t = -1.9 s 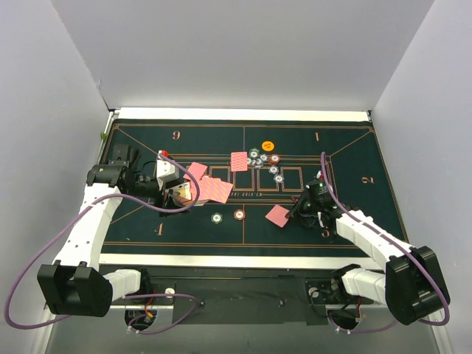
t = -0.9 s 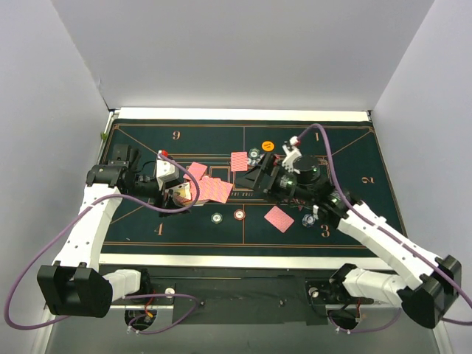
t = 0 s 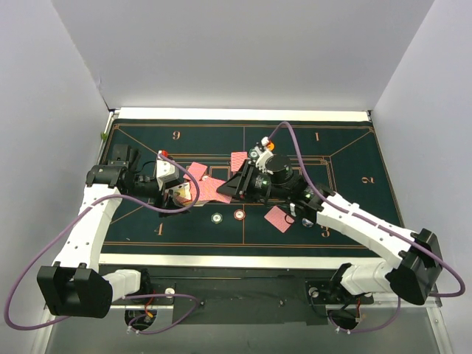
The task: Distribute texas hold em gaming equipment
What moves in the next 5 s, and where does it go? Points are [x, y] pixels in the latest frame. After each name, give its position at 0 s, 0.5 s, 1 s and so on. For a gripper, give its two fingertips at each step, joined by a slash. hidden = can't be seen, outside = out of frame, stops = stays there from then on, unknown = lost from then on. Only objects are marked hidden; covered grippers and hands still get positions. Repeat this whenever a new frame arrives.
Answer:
red-backed playing card: [218, 190] [226, 188] [242, 171] [216, 159] [197, 158] [194, 162] [192, 167] stops
right gripper: [216, 190]/[219, 192] [226, 188]/[228, 190] [245, 169]/[247, 171] [218, 156]/[220, 158] [200, 150]/[206, 154] [200, 146]/[212, 154] [199, 142]/[217, 153] [208, 152]/[225, 161] [216, 166]/[228, 172] [205, 176]/[218, 182] [199, 182]/[213, 186]

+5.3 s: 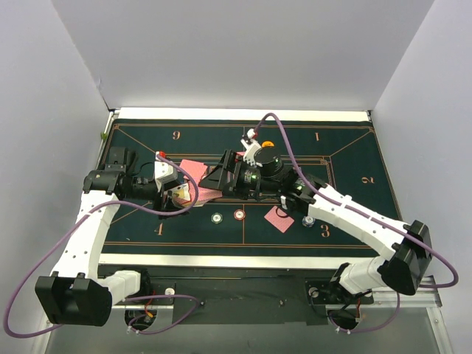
red-backed playing card: [207, 189] [208, 189] [212, 189] [216, 188] [223, 185] [234, 182] [246, 173] [243, 157] [235, 156] [237, 160] [237, 160]
right gripper: [198, 184]/[211, 188] [201, 189]/[207, 192] [205, 190]/[208, 192] [212, 189]/[214, 191] [220, 185]/[222, 187] [232, 180]/[234, 182] [248, 170]/[250, 172] [244, 154]/[246, 156] [236, 152]/[238, 154] [236, 155]/[241, 158] [222, 164]/[230, 167]

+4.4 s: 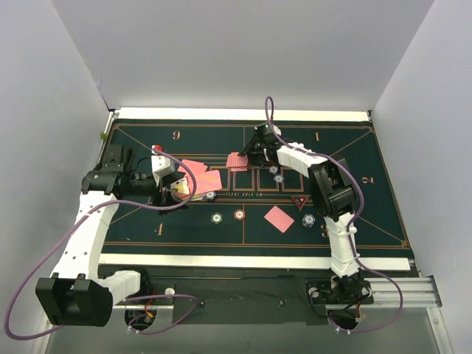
red-backed playing card: [206, 181] [206, 181] [206, 181] [207, 181] [210, 180] [216, 178] [220, 176] [222, 177] [224, 178] [227, 178] [247, 193]
right gripper: [238, 154]/[242, 156] [224, 162]/[232, 166] [210, 171]/[221, 176] [201, 180]/[212, 185] [204, 184]/[210, 187] [213, 180]/[215, 182] [219, 179]/[221, 181] [222, 180]/[224, 183] [226, 182]/[228, 184] [229, 183]/[231, 185] [250, 196]/[252, 198]

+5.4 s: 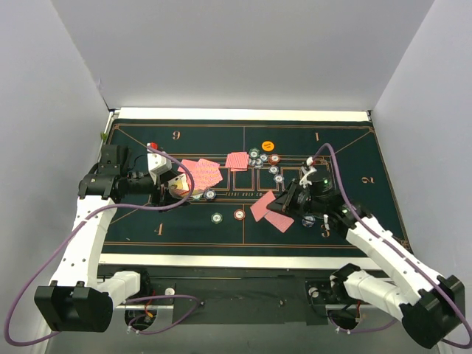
red-backed playing card: [263, 206] [276, 217] [279, 223] stops
red-backed playing card: [206, 174] [206, 176] [206, 177] [206, 177] [207, 178] [208, 177] [210, 176] [214, 175] [222, 173] [244, 162] [260, 169]
right gripper: [266, 206]/[268, 208] [279, 218]/[281, 220] [272, 191]/[281, 199] [234, 172]/[248, 180] [207, 166]/[219, 173] [208, 169]/[217, 173] [210, 171]/[215, 174] [215, 171]/[218, 174] [223, 170]/[225, 172] [247, 159]/[249, 161] [260, 163]/[263, 165]

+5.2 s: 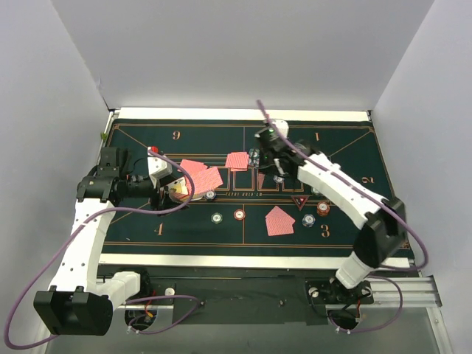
red-backed playing card: [262, 177] [244, 168] [240, 180] [235, 188] [229, 189] stops
right gripper: [260, 170]/[263, 172] [242, 169]/[245, 170] [237, 179]/[239, 180] [232, 185]/[235, 187] [225, 182]/[240, 184] [230, 155]/[247, 164] [221, 160]/[235, 168] [212, 171]/[223, 177] [213, 174]/[220, 178] stops

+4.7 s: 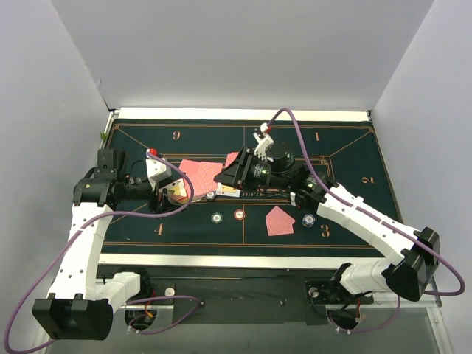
red-backed playing card: [209, 177] [209, 177] [208, 177] [209, 177] [221, 171] [243, 164] [258, 162] [248, 176] [251, 186] [243, 190] [238, 194]
right gripper: [214, 178]/[216, 180] [210, 175]/[219, 181] [202, 166]/[215, 173] [209, 172]/[211, 174] [222, 166]/[224, 168] [244, 159]/[246, 161] [258, 158]/[260, 160] [245, 176]/[248, 177] [246, 183]/[249, 184] [238, 187]/[241, 188] [233, 191]/[239, 192]

